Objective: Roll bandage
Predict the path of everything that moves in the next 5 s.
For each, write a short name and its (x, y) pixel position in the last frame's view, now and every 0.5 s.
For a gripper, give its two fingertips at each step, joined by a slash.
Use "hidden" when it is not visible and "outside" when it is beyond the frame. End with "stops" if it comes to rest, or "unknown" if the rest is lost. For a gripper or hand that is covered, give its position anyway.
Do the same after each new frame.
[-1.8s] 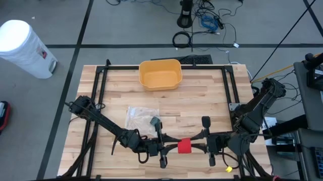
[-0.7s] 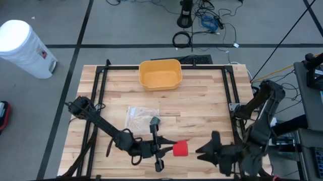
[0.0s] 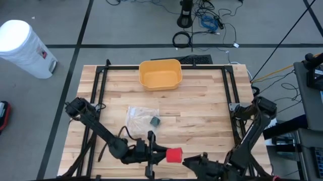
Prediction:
red bandage roll: (174, 155) (171, 163) (170, 164) (170, 164) (170, 164) (171, 162) (173, 155) (173, 153) (173, 154) (171, 156) (171, 158)
robot's left gripper: (171, 150)/(171, 153) (169, 157)/(169, 160) (168, 158)/(168, 161) (168, 158)/(168, 161) (169, 158)/(169, 161) (169, 158)/(169, 161) (170, 150)/(171, 153) (169, 145)/(170, 148) (169, 146)/(170, 148) (167, 151)/(168, 154) (167, 155)/(167, 157)
robot's right gripper: (184, 160)/(183, 163) (179, 161)/(178, 166) (176, 160)/(175, 166) (174, 153)/(171, 161) (173, 152)/(170, 159) (172, 157)/(171, 160) (171, 160)/(171, 160) (173, 166)/(173, 166) (172, 166)/(172, 166) (170, 163)/(170, 163) (169, 164)/(169, 164)

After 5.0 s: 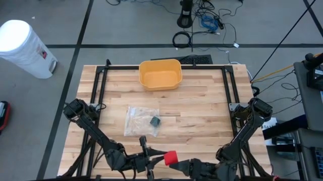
red bandage roll: (171, 158) (171, 159) (171, 160) (170, 166) (170, 166) (171, 162) (172, 161) (171, 164) (168, 176) stops
robot's left gripper: (167, 155)/(167, 157) (167, 156)/(167, 159) (167, 160)/(167, 163) (166, 163)/(166, 165) (167, 161)/(167, 164) (168, 158)/(168, 161) (168, 158)/(168, 161) (167, 160)/(167, 163) (165, 171)/(165, 174) (165, 174)/(164, 177) (165, 174)/(165, 177)
robot's right gripper: (169, 164)/(169, 164) (169, 164)/(169, 163) (168, 162)/(168, 160) (168, 160)/(169, 158) (177, 177)/(177, 174) (164, 171)/(163, 168) (164, 168)/(163, 165) (171, 167)/(172, 165) outside/(197, 178) (177, 178)/(177, 171) (173, 179)/(172, 170)

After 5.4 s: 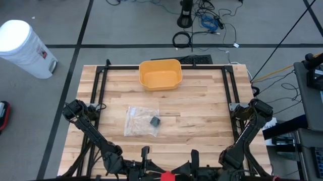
red bandage roll: (168, 178) (167, 177) (178, 178) (192, 178) hidden hidden hidden hidden hidden hidden hidden
clear plastic bag with dark block: (142, 121) (142, 121) (142, 121) (142, 121) (142, 121) (142, 121) (142, 121) (143, 121) (145, 121) (147, 120) (152, 120)
robot's left gripper: (165, 174)/(165, 176) (165, 171)/(164, 177) (150, 156)/(154, 168) (147, 134)/(153, 143) (177, 140)/(177, 149) (156, 128)/(156, 135) (128, 123)/(129, 129) (122, 121)/(122, 127) (128, 122)/(127, 127) (129, 120)/(128, 126) (130, 120)/(129, 125)
robot's right gripper: (171, 176)/(171, 171) (171, 176)/(171, 174) (175, 173)/(175, 172) (192, 174)/(192, 173) outside outside stops

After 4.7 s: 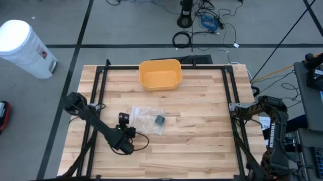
red bandage roll: hidden hidden hidden hidden hidden hidden hidden hidden (182, 156) (179, 148) (176, 140)
clear plastic bag with dark block: (147, 120) (154, 120) (162, 124) (165, 125) (165, 124) (167, 123) (168, 122) (169, 121) (170, 121) (171, 124) (171, 127)
robot's left gripper: (127, 119)/(126, 124) (138, 123)/(137, 128) (155, 130)/(154, 135) (150, 129)/(149, 134) (153, 130)/(151, 135) (155, 128)/(153, 132) (159, 127)/(159, 128) (172, 121)/(172, 121) (168, 106)/(168, 106) (162, 109)/(162, 109) (168, 124)/(168, 124)
robot's right gripper: outside outside outside outside outside outside outside (202, 173)/(203, 172) (187, 156)/(188, 155) (188, 148)/(188, 147) (182, 139)/(182, 138)

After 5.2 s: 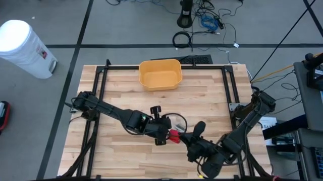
red bandage roll: (175, 136) (174, 132) (173, 131) (175, 132) (175, 131) (172, 130) (171, 127) (169, 130) (170, 132) (173, 138) (174, 142)
clear plastic bag with dark block: (172, 128) (171, 128) (171, 128) (171, 127) (168, 123) (170, 125) (172, 125) (171, 127) (172, 130) (174, 137) (174, 140)
robot's left gripper: (168, 123)/(168, 123) (169, 123)/(169, 123) (169, 123)/(169, 123) (169, 123)/(169, 123) (168, 125)/(168, 125) (170, 130)/(170, 130) (172, 133)/(172, 133) (176, 135)/(176, 135) (175, 140)/(175, 140) (172, 148)/(172, 148) (174, 148)/(174, 148)
robot's right gripper: (178, 135)/(179, 134) (177, 129)/(177, 129) (177, 130)/(177, 129) (178, 130)/(178, 129) (179, 128)/(179, 128) (175, 128)/(176, 127) (176, 123)/(176, 122) (173, 127)/(173, 126) (171, 133)/(171, 129) (178, 141)/(177, 136) (176, 139)/(177, 134)

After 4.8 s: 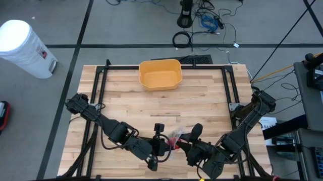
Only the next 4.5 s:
red bandage roll: (173, 143) (176, 141) (179, 139) (182, 140) (181, 143) (180, 143) (179, 142) (178, 141) stops
clear plastic bag with dark block: (173, 141) (174, 138) (176, 135) (179, 138) (180, 139) (181, 139) (182, 139) (181, 138) stops
robot's left gripper: (174, 148)/(174, 148) (174, 148)/(174, 148) (177, 143)/(177, 143) (180, 136)/(180, 136) stops
robot's right gripper: (175, 141)/(176, 135) (177, 143)/(178, 138) (184, 135)/(184, 128) (194, 151)/(192, 145) (185, 148)/(185, 145) (187, 151)/(187, 148) (187, 148)/(186, 146) (188, 144)/(187, 142) (190, 144)/(189, 142) (185, 139)/(184, 138)

